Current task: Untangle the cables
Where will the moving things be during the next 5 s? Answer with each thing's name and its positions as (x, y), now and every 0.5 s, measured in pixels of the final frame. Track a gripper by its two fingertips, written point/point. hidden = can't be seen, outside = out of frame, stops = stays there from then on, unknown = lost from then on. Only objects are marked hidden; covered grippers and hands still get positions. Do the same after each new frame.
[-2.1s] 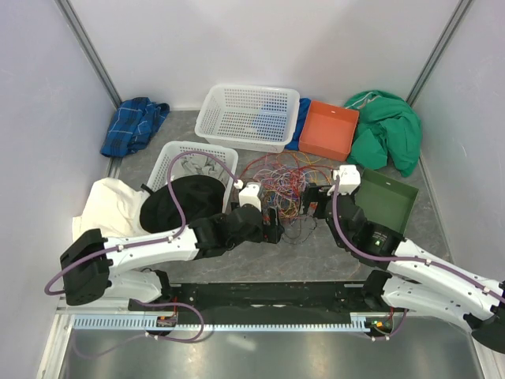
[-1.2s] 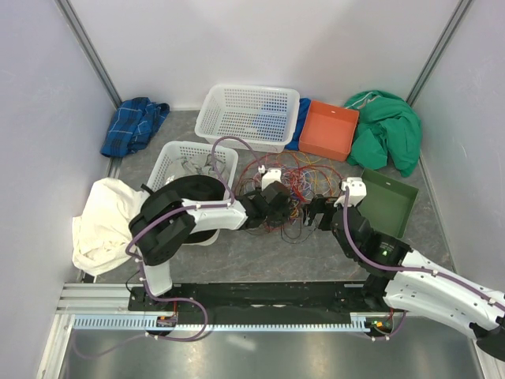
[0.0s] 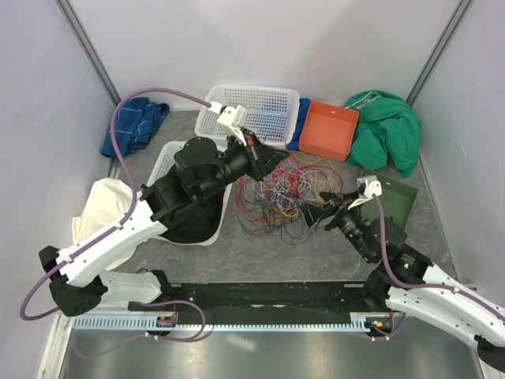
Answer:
thin red cable: (290, 175) (294, 164) (294, 166) (302, 179) (322, 182) (325, 166) (319, 157) (317, 155) (316, 157) (280, 118) (259, 76)
robot's left gripper: (288, 152)/(288, 152) (298, 140)/(298, 140) (298, 143)/(298, 143) (288, 158)/(288, 158) (238, 167)/(265, 168) (259, 187)/(277, 197) (278, 173)/(294, 196) (299, 168)/(317, 191) (318, 177)/(318, 177) (292, 94)/(292, 94) (278, 63)/(278, 63)
robot's right gripper: (298, 200)/(319, 193) (277, 193)/(297, 183) (274, 177)/(281, 173) (286, 168)/(286, 168) (348, 142)/(348, 142) (339, 121)/(339, 121) (324, 133)/(324, 133) (318, 139)/(318, 139) (328, 143)/(328, 143) (323, 169)/(350, 166) (313, 191)/(339, 189)

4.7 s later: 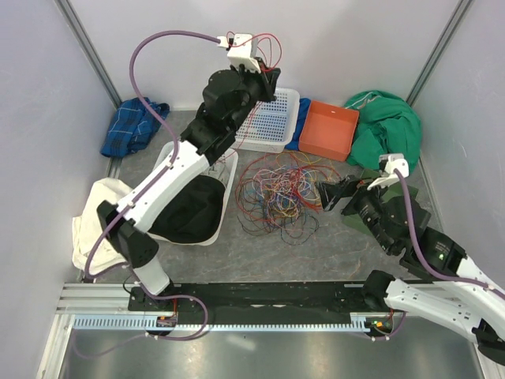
thin red cable: (257, 82) (261, 70) (250, 108) (249, 117) (247, 126) stops
robot's left gripper: (279, 70)/(279, 70) (272, 50)/(272, 50) (244, 70)/(265, 64) (240, 85)/(262, 76) (240, 113)/(264, 106) (265, 176)/(290, 177) (281, 193)/(300, 195) (292, 180)/(292, 180) (274, 189)/(274, 189) (276, 188)/(276, 188) (276, 193)/(276, 193)
robot's right gripper: (318, 180)/(345, 178) (307, 196)/(332, 193) (301, 197)/(326, 194) (302, 195)/(327, 193) (296, 201)/(321, 199) (311, 196)/(335, 200) (318, 201)/(342, 205) (318, 201)/(342, 206) (310, 202)/(328, 201) (294, 199)/(313, 193) (289, 189)/(289, 189)

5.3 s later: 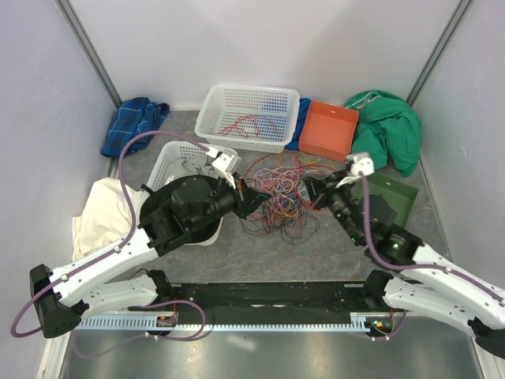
thin pink cable: (286, 196) (286, 199) (284, 199) (284, 199) (284, 199) (284, 199) (286, 197) (298, 185) (312, 169) (317, 165) (314, 162)
robot's left gripper: (270, 194)/(270, 194) (265, 199)/(265, 199) (266, 201)/(266, 201) (267, 203)/(267, 203) (267, 203)/(267, 203) (266, 203)/(266, 203) (267, 203)/(267, 203) (245, 189)/(267, 200) (257, 181)/(277, 194) (284, 162)/(301, 185) (312, 170)/(313, 170)
robot's right gripper: (304, 173)/(304, 173) (339, 161)/(339, 161) (284, 188)/(303, 180) (272, 197)/(296, 188) (283, 190)/(297, 190) (289, 183)/(291, 187) (285, 177)/(285, 178) (308, 141)/(308, 141) (318, 129)/(318, 129) (321, 132)/(321, 132) (321, 136)/(321, 136)

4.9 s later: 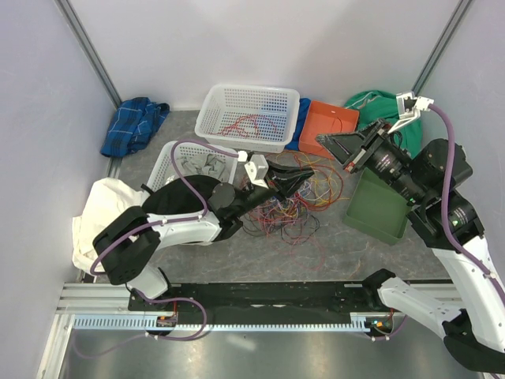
thin pink cable: (316, 166) (297, 135) (296, 111) (303, 113) (305, 119) (302, 122) (288, 115) (276, 101) (266, 96) (257, 100) (251, 115)
thin pink cable: (286, 202) (286, 202) (286, 202) (286, 202) (286, 202) (293, 202) (330, 202) (357, 207) (344, 212) (334, 215) (332, 214)
robot's left gripper: (312, 169)/(313, 171) (308, 124)/(308, 124) (288, 83)/(288, 83) (300, 111)/(300, 111) (298, 111)/(298, 111) (297, 120)/(297, 120) (279, 109)/(279, 109) (265, 81)/(265, 81) (258, 77)/(258, 77) (227, 77)/(227, 77) (213, 78)/(237, 73)
robot's right gripper: (321, 135)/(321, 135) (331, 148)/(351, 147) (328, 189)/(349, 191) (301, 195)/(319, 194) (274, 203)/(293, 196) (290, 176)/(291, 175) (339, 156)/(339, 156) (350, 167)/(350, 167) (343, 179)/(343, 179) (330, 186)/(330, 186) (329, 184)/(329, 184)

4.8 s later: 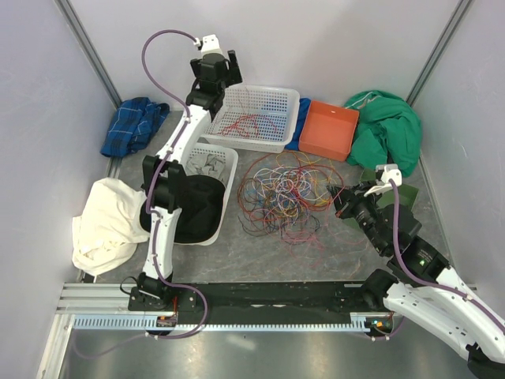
thin pink cable: (333, 215) (331, 212) (335, 213) (336, 213) (338, 215) (315, 194) (277, 159) (236, 145) (251, 122) (263, 95) (258, 97)
robot's left gripper: (211, 76)/(234, 70) (244, 97)/(271, 98) (290, 197)/(301, 216) (306, 223)/(311, 244) (318, 230)/(319, 233) (308, 167)/(308, 167) (278, 128)/(278, 128) (256, 61)/(256, 61) (269, 62)/(269, 62) (266, 43)/(266, 43) (245, 2)/(245, 2)
robot's right gripper: (329, 185)/(329, 185) (325, 186)/(325, 186) (329, 178)/(329, 178) (324, 183)/(324, 183) (326, 184)/(326, 184) (341, 188)/(361, 187) (323, 200)/(343, 197) (300, 208)/(320, 203) (288, 195)/(308, 189) (300, 195)/(321, 190) (300, 196)/(321, 191)

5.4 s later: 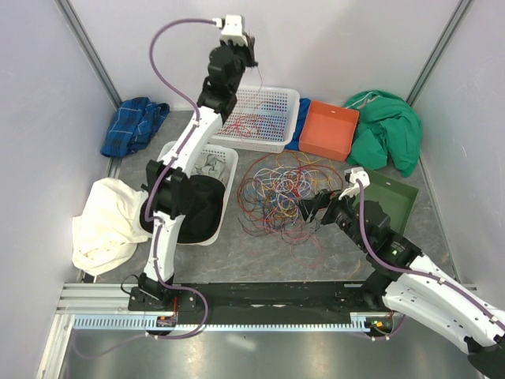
tangle of multicolored cables: (286, 194) (286, 194) (286, 194) (286, 194) (287, 195) (283, 197) (277, 202) (278, 205) (281, 213) (284, 221) (285, 221)
thin pink cable: (253, 103) (253, 118) (252, 124) stops
thin blue cable: (276, 199) (276, 199) (276, 199) (276, 199) (280, 199) (286, 200) (285, 204) (285, 207) (303, 189) (318, 167) (314, 161)
robot's left gripper: (254, 38)/(254, 38) (239, 71)/(263, 71) (251, 114)/(277, 111) (267, 196)/(292, 196) (278, 208)/(282, 208) (281, 184)/(281, 184) (281, 184)/(281, 184) (282, 188)/(282, 188) (268, 184)/(288, 196) (247, 191)/(269, 199) (268, 191)/(281, 216)
robot's right gripper: (298, 199)/(320, 195) (296, 198)/(318, 194) (304, 196)/(327, 194) (320, 198)/(342, 199) (322, 200)/(345, 202) (324, 198)/(347, 198) (316, 186)/(337, 181) (303, 186)/(313, 182) (321, 169)/(321, 169) (337, 116)/(337, 116) (326, 123)/(326, 123)

